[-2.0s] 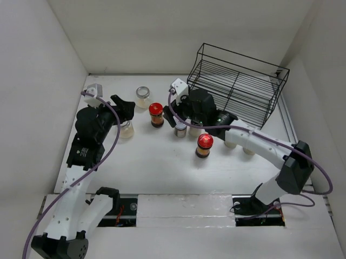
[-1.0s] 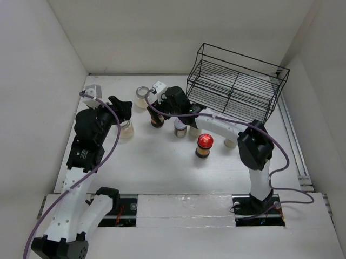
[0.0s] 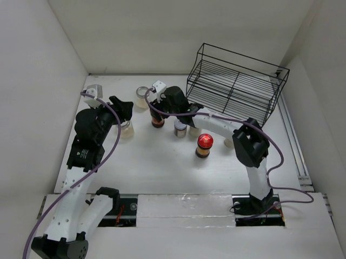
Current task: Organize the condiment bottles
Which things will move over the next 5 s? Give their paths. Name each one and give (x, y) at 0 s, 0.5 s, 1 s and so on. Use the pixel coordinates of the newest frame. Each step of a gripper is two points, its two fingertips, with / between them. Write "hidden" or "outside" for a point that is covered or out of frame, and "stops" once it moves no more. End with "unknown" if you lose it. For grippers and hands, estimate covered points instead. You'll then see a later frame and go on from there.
red-lidded sauce jar A: (157, 115) (188, 58) (204, 40) (214, 36) (213, 50) (209, 57) stops
red-lidded sauce jar B: (204, 146) (204, 146) (204, 146) (204, 146) (204, 146) (204, 146) (204, 146) (204, 146) (204, 146) (204, 146) (205, 120)
robot's right gripper: (152, 114)/(161, 105) (183, 54)/(195, 48) (204, 25)/(217, 23) (215, 24)/(228, 23) (211, 41)/(223, 40) (205, 48)/(218, 46) (211, 32)/(230, 29) (192, 106)/(207, 100) (200, 144)/(217, 137) (197, 147)/(212, 140) (203, 139)/(216, 132)

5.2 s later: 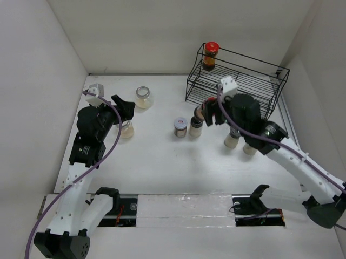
red-lidded sauce jar B: (205, 109) (229, 55) (233, 51) (229, 56) (228, 60) stops
black-capped clear bottle A: (196, 126) (196, 126) (196, 126) (196, 126) (196, 126) (196, 126) (196, 126) (196, 126) (197, 124) (226, 78) (250, 54)
robot's right gripper: (203, 109)/(218, 103) (232, 36)/(248, 35) (227, 45)/(241, 44) (226, 51)/(240, 49) (222, 56)/(236, 54) (223, 47)/(242, 45) (199, 90)/(208, 87) (193, 116)/(206, 112) (195, 116)/(200, 114) (226, 68)/(233, 67) (261, 32)/(267, 33)

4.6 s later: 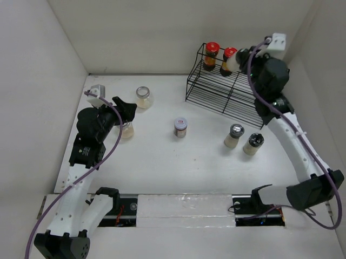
black-capped clear bottle A: (237, 60) (254, 53) (254, 62) (253, 69) (250, 72) stops
black-capped clear bottle B: (253, 144) (253, 144) (253, 144) (253, 144) (253, 144) (253, 144) (253, 144) (253, 144) (253, 143) (256, 117) (268, 78)
robot's right gripper: (244, 51)/(250, 51) (259, 39)/(265, 40) (261, 48)/(267, 49) (255, 60)/(260, 61) (246, 57)/(259, 57) (262, 66)/(273, 69) (257, 121)/(269, 126) (252, 132)/(261, 136) (256, 133)/(261, 135) (258, 123)/(261, 125) (279, 47)/(283, 49)

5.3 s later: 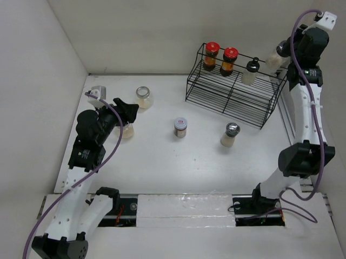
black-capped clear bottle B: (278, 57) (277, 63) (272, 74) (271, 76) stops
robot's left gripper: (125, 106)/(137, 105) (126, 106)/(138, 105) (126, 106)/(138, 104) (126, 106)/(138, 104) (121, 107)/(136, 104) (125, 104)/(142, 98) (132, 97)/(150, 93) (133, 92)/(149, 90) (136, 92)/(147, 91) (145, 76)/(157, 75) (183, 44)/(198, 46)
robot's right gripper: (290, 37)/(293, 39) (288, 45)/(291, 46) (280, 56)/(283, 57) (275, 61)/(281, 63) (266, 48)/(287, 53) (205, 100)/(221, 97) (210, 112)/(227, 107) (206, 117)/(222, 111) (204, 118)/(221, 112) (206, 117)/(224, 112) (221, 113)/(239, 111)

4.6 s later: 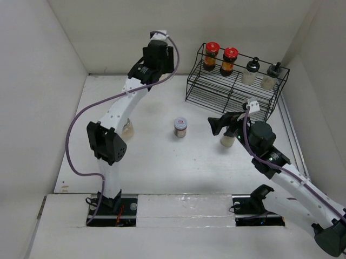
round glass jar B: (124, 127) hidden hidden hidden (124, 127) (124, 127) (124, 127) (124, 127) (124, 127) (124, 126) (137, 125)
robot's left gripper: (156, 64)/(169, 64) (186, 44)/(201, 46) (198, 58)/(211, 61) (200, 61)/(212, 65) (200, 64)/(211, 69) (198, 61)/(215, 68) (188, 51)/(208, 57) (137, 68)/(145, 67) (99, 103)/(119, 93) (108, 104)/(129, 96) (103, 106)/(123, 99)
robot's right gripper: (208, 117)/(225, 112) (223, 113)/(241, 111) (224, 114)/(242, 113) (220, 117)/(238, 115) (219, 117)/(237, 115) (219, 117)/(237, 115) (219, 116)/(225, 115) (151, 126)/(165, 115) (124, 133)/(135, 120) (116, 130)/(126, 118) (127, 131)/(136, 122)

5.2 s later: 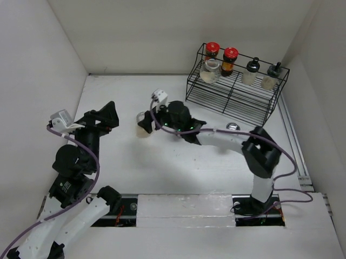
round glass jar B: (144, 125) (243, 74) (269, 93) (267, 92) stops
small white-lidded jar: (181, 127) (181, 127) (181, 127) (181, 127) (181, 127) (181, 127) (181, 127) (181, 127) (190, 113) (231, 84) (231, 84)
robot's left gripper: (95, 109)/(113, 101) (113, 104)/(133, 100) (118, 104)/(137, 100) (119, 104)/(139, 100) (121, 104)/(141, 101) (118, 104)/(138, 100) stops
robot's right gripper: (139, 121)/(149, 113) (240, 68)/(257, 69) (268, 84)/(283, 89) (263, 83)/(278, 87) (253, 72)/(273, 76) (173, 125)/(187, 115) (171, 124)/(184, 116) (175, 125)/(185, 119) (186, 107)/(198, 102) (230, 75)/(244, 74) (228, 77)/(240, 76)

